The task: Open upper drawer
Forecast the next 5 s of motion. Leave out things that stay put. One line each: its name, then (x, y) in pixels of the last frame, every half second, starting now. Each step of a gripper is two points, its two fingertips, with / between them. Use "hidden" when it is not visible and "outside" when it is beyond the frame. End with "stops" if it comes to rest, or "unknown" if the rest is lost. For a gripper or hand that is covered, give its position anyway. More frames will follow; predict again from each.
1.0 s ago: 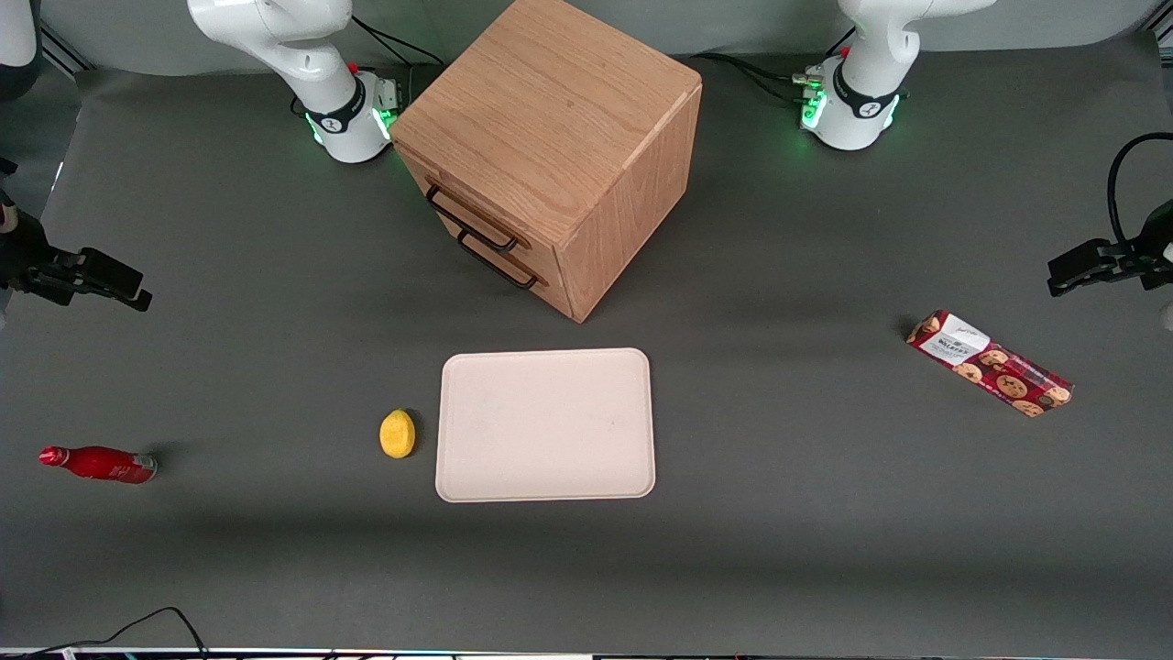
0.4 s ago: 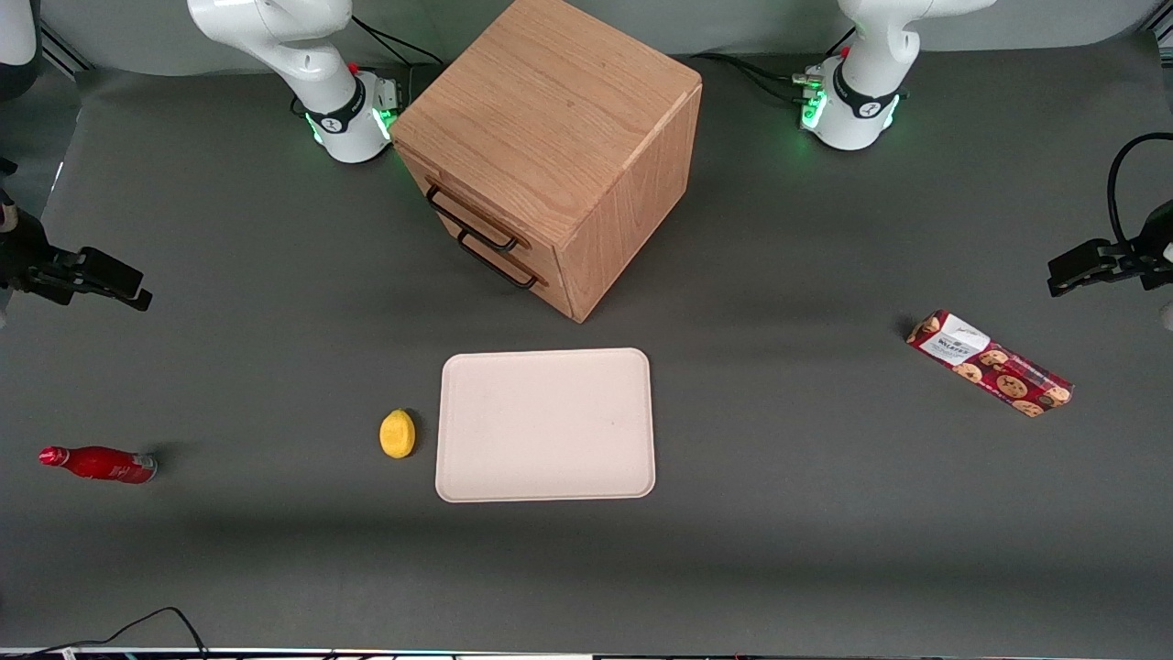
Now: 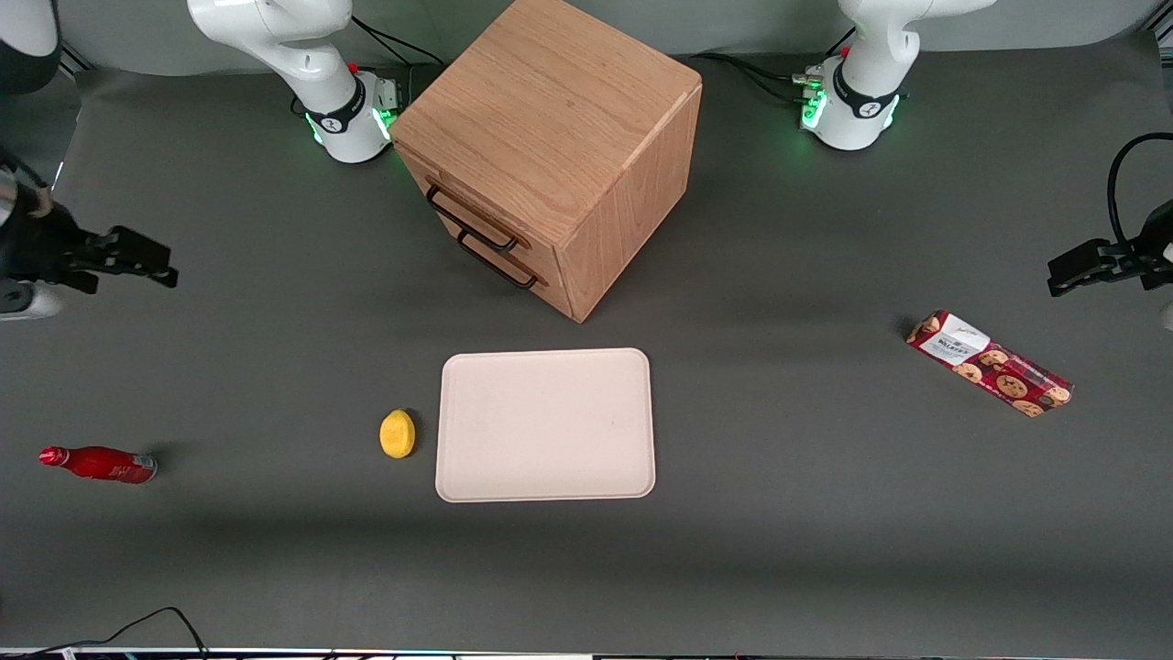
wooden upper drawer with black handle: (533, 156) (533, 156) (533, 156) (533, 156) (533, 156) (533, 156) (533, 156) (533, 156) (532, 157) (528, 161) (517, 174)
gripper: (100, 287)/(173, 281) (203, 278)/(271, 248) (328, 273)/(380, 232) (384, 276)/(426, 231) (425, 271)/(463, 227) (440, 269)/(476, 227) (443, 269)/(478, 227) (447, 272)/(482, 231) (449, 277)/(484, 236) (447, 282)/(482, 241) (431, 299)/(467, 258)

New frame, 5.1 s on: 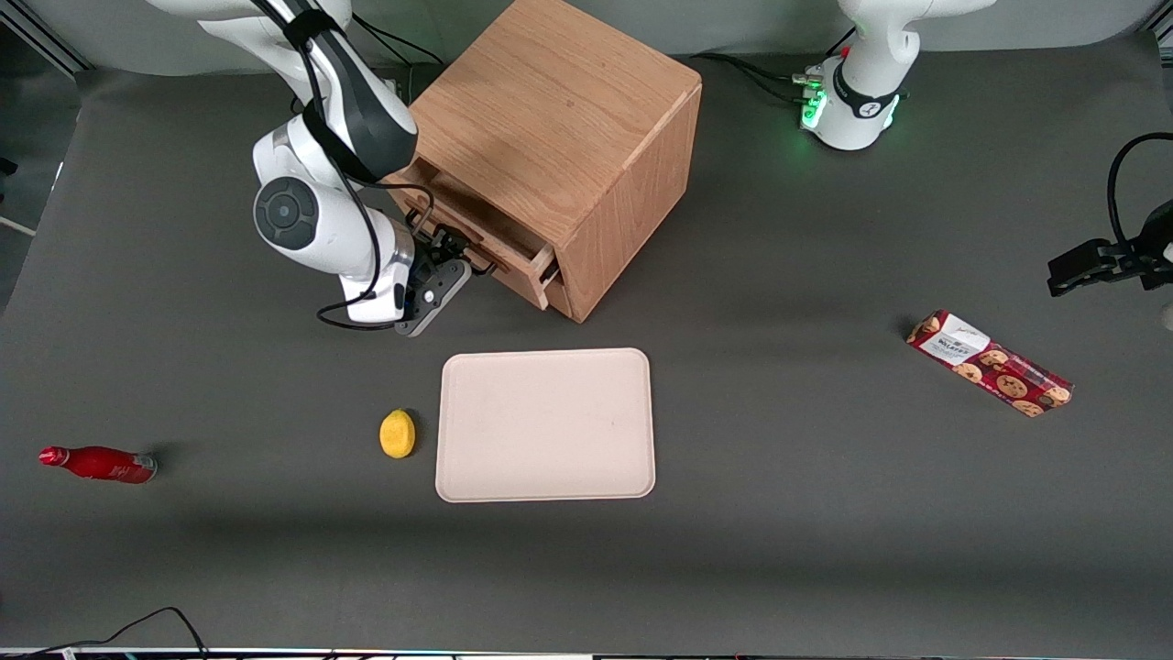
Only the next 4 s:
wooden upper drawer with black handle: (515, 176) (493, 201) (475, 223) (457, 242) (443, 258) (434, 268) stops
gripper: (428, 302)/(465, 261) (404, 330)/(442, 289) (382, 354)/(421, 313) (360, 376)/(400, 336) (347, 394)/(387, 353) (332, 407)/(373, 367) (331, 407)/(372, 367) (310, 396)/(352, 354) (259, 380)/(310, 339)

